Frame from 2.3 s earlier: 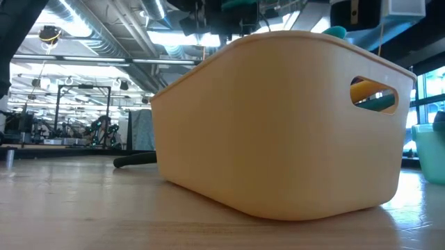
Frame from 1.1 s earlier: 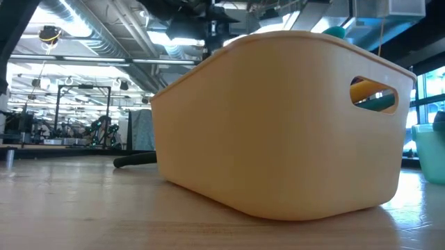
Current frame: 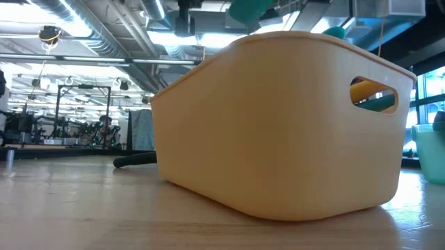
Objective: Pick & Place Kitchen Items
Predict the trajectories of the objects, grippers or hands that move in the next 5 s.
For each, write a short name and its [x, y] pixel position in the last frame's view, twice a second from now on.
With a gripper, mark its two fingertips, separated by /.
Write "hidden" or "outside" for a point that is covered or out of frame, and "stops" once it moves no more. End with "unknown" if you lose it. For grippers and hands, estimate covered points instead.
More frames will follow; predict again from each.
utensil with long teal handle: [249, 8] [366, 51] [345, 41] [349, 42] [347, 43] [349, 51] [340, 70] [295, 50] [329, 59] [349, 64] [349, 64]
teal utensil with hanging hole: [327, 59] [327, 60] [330, 62] [330, 62] [331, 61] [331, 61] [332, 63] hidden hidden [300, 60] [300, 60]
robot's right gripper: outside outside/[432, 6] outside [354, 39]/[359, 47] [358, 57]/[370, 71] [335, 28]/[346, 45] [316, 36]/[345, 81] outside outside outside outside

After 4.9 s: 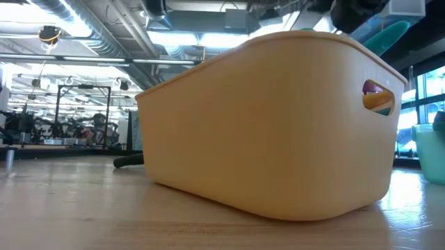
robot's left gripper: outside outside outside outside [199, 29]/[199, 28] [184, 59]/[184, 57] [186, 104]/[186, 101] [177, 119]/[177, 116] [164, 124]/[166, 122] [163, 123]/[167, 120] [162, 119]/[168, 115]
robot's right gripper: outside outside outside outside outside outside outside [253, 81]/[261, 99] [226, 115]/[232, 123] [238, 132]/[244, 137] [237, 143]/[243, 148]

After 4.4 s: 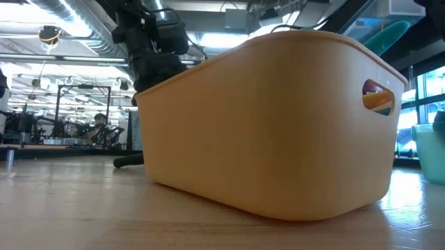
robot's left gripper: [163, 124]/[165, 121] [169, 117]/[174, 113] [154, 126]/[159, 121] [156, 121]/[162, 116] [137, 141]/[143, 136] [122, 156]/[128, 150] [121, 163]/[128, 158] [139, 163]/[145, 159] [145, 159]/[151, 154] [148, 154]/[154, 148] [167, 138]/[172, 132]
robot's right gripper: [236, 129]/[241, 135] [239, 143]/[245, 148] [237, 144]/[244, 149] [236, 159]/[243, 164] [237, 161]/[244, 166] stops

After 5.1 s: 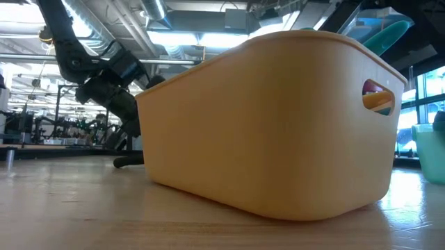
knife with gray blade: hidden hidden hidden hidden [154, 76] [154, 45] [168, 16] hidden hidden hidden hidden
robot's left gripper: [167, 139]/[172, 132] [170, 138]/[175, 132] [172, 136]/[174, 133] [175, 124]/[176, 122] [152, 99]/[153, 98] [143, 45]/[143, 44] [134, 2]/outside outside outside outside outside
robot's right gripper: [238, 162]/[245, 166] [239, 162]/[245, 167] [238, 162]/[245, 167] [231, 142]/[237, 147] [236, 52]/[240, 63] outside/[241, 8] outside outside outside outside outside

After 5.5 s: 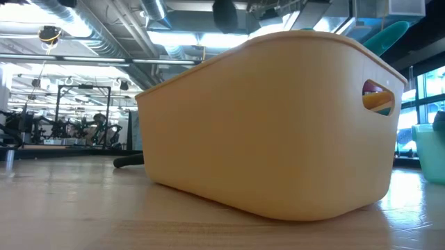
knife with gray blade: hidden hidden [264, 2] [269, 19] hidden hidden hidden hidden hidden hidden hidden
teal utensil with hanging hole: [300, 60] [300, 60] [300, 60] [300, 60] [300, 60] [300, 60] [301, 58] [303, 54] [303, 54] [302, 54] [280, 49]
robot's right gripper: outside outside outside outside [288, 43]/[292, 45] [303, 67]/[306, 69] [273, 69]/[296, 84] [232, 45]/[255, 63] [249, 82]/[251, 82] [243, 97]/[244, 97] [263, 122]/[264, 122]

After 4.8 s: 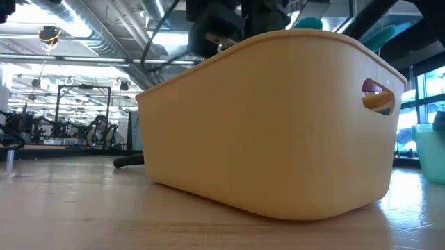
yellow plastic basket: [275, 124] [274, 123] [274, 123] [307, 124] [362, 127] [417, 129] [432, 130] [438, 131] [444, 131] [444, 130] [444, 126]
teal utensil with hanging hole: [299, 53] [250, 43] [249, 43] hidden hidden hidden hidden hidden hidden hidden hidden
robot's left gripper: outside outside outside [74, 93]/[74, 93] [136, 143]/[137, 142] [258, 140]/[258, 139] [294, 129]/[294, 128] [300, 124]/[301, 124] [392, 130]/[392, 130] [350, 112]/[351, 112] [285, 114]/[285, 113]
robot's right gripper: [263, 114]/[264, 115] [258, 121]/[259, 121] [221, 56]/[222, 57] [240, 47]/[241, 48] [276, 14]/[276, 14] outside outside outside outside outside outside

